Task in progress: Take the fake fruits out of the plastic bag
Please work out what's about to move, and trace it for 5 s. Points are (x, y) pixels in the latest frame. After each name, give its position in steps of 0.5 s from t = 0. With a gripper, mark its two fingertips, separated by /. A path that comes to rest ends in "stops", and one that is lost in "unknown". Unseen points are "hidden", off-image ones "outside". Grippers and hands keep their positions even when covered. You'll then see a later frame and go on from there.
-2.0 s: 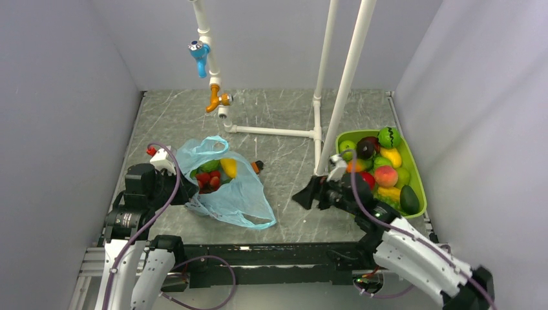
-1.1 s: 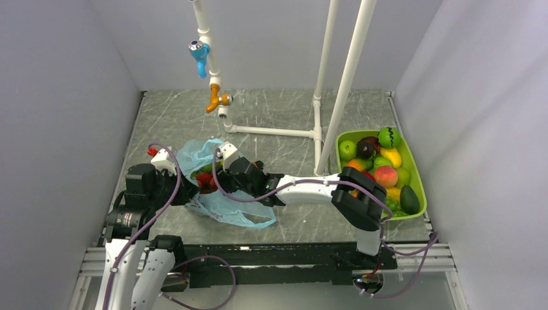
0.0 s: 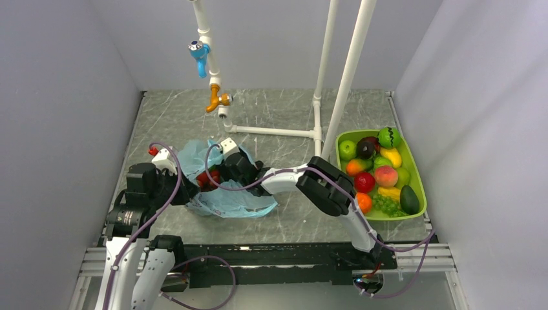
light blue plastic bag: (225, 181) (220, 178) (218, 183) (216, 191) (221, 191) (229, 190) (232, 191) (234, 191) (231, 193) (234, 198) (230, 200)
yellow mango: hidden (224, 155) (214, 164) (201, 175) (211, 177) (228, 184) (233, 188) (233, 188) (231, 187) (237, 188) (235, 187)
bunch of red lychees: (210, 179) (209, 180) (208, 187) (206, 195) (210, 197) (216, 196) (218, 196) (219, 196) (223, 195) (228, 198) (224, 194)
round bumpy green fruit: hidden (210, 164) hidden hidden hidden (206, 187) (208, 187) (210, 187) (215, 185) hidden hidden
robot's left gripper: (199, 188)/(199, 188) (199, 188)/(199, 188) (199, 188)/(199, 188) (198, 188)/(198, 188) (195, 187)/(195, 187) (198, 187)/(198, 187) (203, 188)/(203, 188) (208, 191)/(210, 191) (195, 184)/(210, 185) (211, 181)/(233, 192) (211, 172)/(213, 173)
robot's right gripper: (226, 171)/(240, 162) (221, 165)/(234, 156) (214, 184)/(226, 175) (197, 189)/(203, 178) (204, 169)/(213, 164) (215, 181)/(227, 178) (226, 194)/(245, 185) (222, 193)/(244, 178) (234, 228)/(237, 223) (243, 233)/(246, 229) (254, 229)/(260, 225)

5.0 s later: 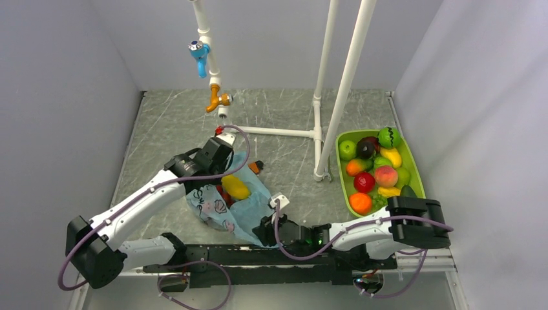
light blue plastic bag: (230, 200) (222, 188) (224, 192) (231, 195) stops
yellow mango: (235, 187) (232, 185) (232, 185) (234, 186) hidden hidden hidden hidden (239, 184) (311, 176) hidden
dark green cucumber: hidden (213, 179) (204, 188) stops
robot's left gripper: (212, 173)/(215, 174) (183, 160)/(183, 160) (200, 177)/(200, 177) (198, 185)/(198, 185) stops
robot's right gripper: (252, 229)/(259, 224) (262, 215)/(262, 215) (258, 207)/(268, 202) (266, 194)/(287, 183) (223, 198)/(235, 186) (224, 189)/(238, 175) (223, 190)/(234, 178) (219, 187)/(230, 176) (229, 193)/(241, 182) (307, 177)/(322, 175) (343, 171)/(360, 176)

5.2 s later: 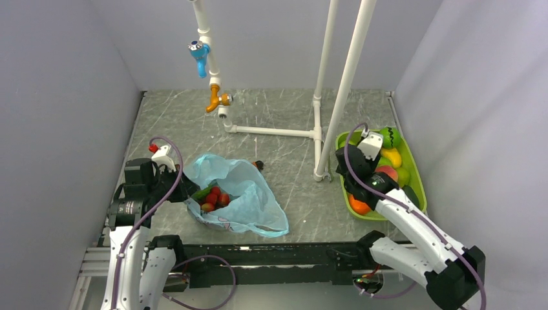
light blue plastic bag: (234, 196) (234, 196) (234, 196) (234, 196) (234, 196) (234, 196) (234, 196) (236, 199) (238, 205) (236, 184) (233, 179)
bunch of red lychees: (215, 200) (215, 200) (215, 200) (215, 200) (215, 200) (215, 200) (215, 201) (217, 203) (220, 205) (222, 183) (222, 178)
round bumpy green fruit: hidden hidden hidden hidden hidden hidden hidden hidden (203, 201) (203, 186) hidden
robot's right gripper: (347, 162)/(363, 168) (344, 165)/(358, 169) (342, 166)/(366, 174) (323, 179)/(339, 185) (260, 211)/(277, 204) (211, 191)/(223, 185) (208, 200)/(225, 188) (214, 220)/(231, 203) (219, 224)/(232, 211) (223, 186)/(231, 180) (218, 173)/(227, 167)

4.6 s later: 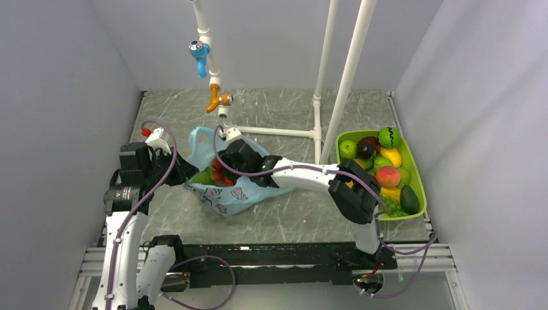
light blue plastic bag: (235, 174) (232, 182) (225, 182) (231, 182) (236, 189) (241, 195) (244, 193) (248, 192) (248, 193) (244, 199) (239, 203)
bunch of red lychees: (223, 172) (222, 181) (219, 183) (224, 184) (226, 186) (231, 190) (234, 199) (236, 202) hidden (229, 199) (228, 199)
round bumpy green fruit: (204, 178) hidden hidden hidden hidden (228, 212) (227, 212) (227, 213) (227, 212) (225, 212) (222, 215)
robot's left gripper: (197, 169)/(197, 169) (200, 186)/(200, 186) (208, 205)/(208, 205) (209, 205)/(209, 205) (208, 205)/(208, 205) (199, 192)/(219, 193) (204, 186)/(215, 187) (207, 191)/(227, 199) (222, 180)/(242, 192) (199, 189)/(199, 189) (204, 206)/(204, 206)
robot's right gripper: (223, 170)/(232, 165) (220, 179)/(228, 174) (208, 171)/(217, 166) (208, 169)/(212, 167) (217, 187)/(229, 178) (231, 228)/(245, 213) (233, 212)/(252, 200) (239, 219)/(254, 209) (249, 206)/(264, 199) (254, 222)/(260, 218) (224, 215)/(240, 204)

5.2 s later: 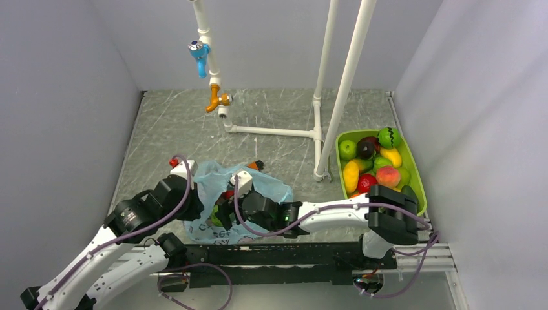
bunch of red lychees: (228, 200) (227, 202) (226, 202) (225, 200) (226, 195) (230, 185) (265, 172) (301, 186) (332, 188) (367, 174) (370, 169)
robot's left gripper: (203, 206)/(203, 206) (203, 206)/(203, 206) (203, 206)/(203, 206) (202, 205)/(202, 205) (198, 198)/(198, 198) (190, 190)/(190, 190) (189, 188)/(189, 188) (192, 193)/(192, 193) (194, 199)/(194, 199) stops
robot's right gripper: (216, 213)/(234, 198) (224, 210)/(235, 201) (218, 207)/(226, 200) (224, 203)/(226, 201) (231, 197)/(233, 196) (241, 191)/(244, 190) (286, 175)/(289, 174) (323, 187)/(326, 187) (342, 191)/(345, 192) (371, 164)/(374, 166) (368, 169)/(379, 176)

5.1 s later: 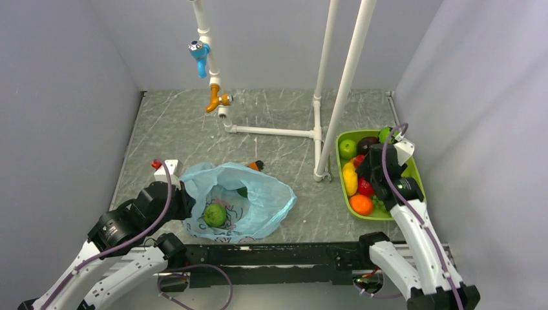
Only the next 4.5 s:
robot's left gripper: (194, 200)/(194, 200) (202, 202)/(202, 202) (205, 203)/(205, 203) (204, 202)/(204, 202) (203, 202)/(203, 202) (202, 202)/(202, 202) (206, 204)/(206, 204) (203, 202)/(203, 202) (204, 206)/(204, 206) (201, 214)/(201, 214)
robot's right gripper: (365, 167)/(381, 177) (340, 172)/(358, 175) (316, 184)/(324, 176) (254, 207)/(267, 197) (221, 209)/(232, 200) (210, 231)/(224, 212) (222, 216)/(224, 214) (225, 193)/(226, 192) (221, 204)/(229, 197) (206, 212)/(223, 195)

